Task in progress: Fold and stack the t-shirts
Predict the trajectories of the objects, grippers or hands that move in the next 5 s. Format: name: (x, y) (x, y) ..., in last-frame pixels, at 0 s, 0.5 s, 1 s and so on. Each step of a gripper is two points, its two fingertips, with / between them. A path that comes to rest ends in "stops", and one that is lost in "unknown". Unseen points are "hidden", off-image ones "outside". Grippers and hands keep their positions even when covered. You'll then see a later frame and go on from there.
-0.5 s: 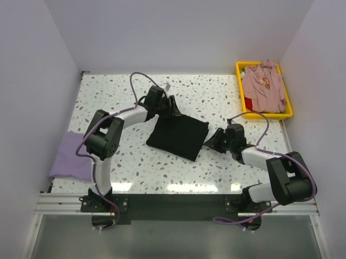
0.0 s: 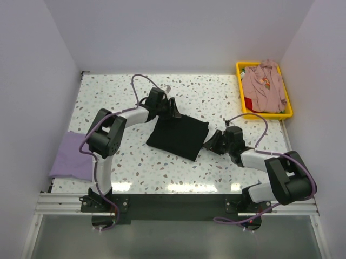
robot's left gripper: (174, 117)/(181, 116) (175, 118)/(181, 117) (176, 117)/(182, 116) (177, 117)/(183, 116) (178, 117)/(184, 115) (177, 116)/(184, 114) (174, 113)/(180, 112) (175, 139)/(178, 139) (175, 142)/(179, 141) (174, 142)/(178, 142) (163, 125)/(172, 124)
robot's right gripper: (203, 145)/(206, 146) (199, 144)/(202, 145) (196, 141)/(200, 142) (196, 144)/(198, 144) (198, 148)/(199, 148) (200, 136)/(203, 137) (202, 142)/(204, 143) (203, 144)/(205, 145) (187, 139)/(190, 139) (187, 157)/(189, 158) (200, 146)/(202, 147)

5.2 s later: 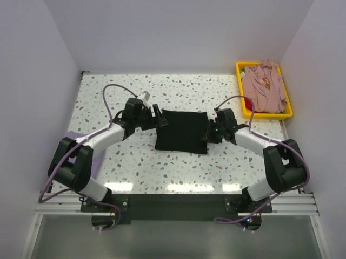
folded black t-shirt: (182, 132) (182, 132) (183, 131) (184, 130) (179, 131) (147, 127) (115, 123) (96, 124) (90, 126) (85, 128) (84, 139)
robot's left gripper: (156, 125)/(167, 123) (153, 131)/(165, 129) (155, 130)/(165, 127) (163, 129)/(168, 128) (160, 130)/(161, 129) (125, 120)/(126, 119) (93, 121)/(94, 120) (77, 118)/(78, 117) (72, 115)/(72, 114) (69, 116)/(69, 114) (63, 140)/(69, 127)
robot's right gripper: (201, 140)/(204, 140) (198, 127)/(203, 128) (201, 130)/(205, 131) (201, 128)/(204, 129) (200, 125)/(206, 126) (199, 115)/(205, 116) (195, 119)/(201, 120) stops

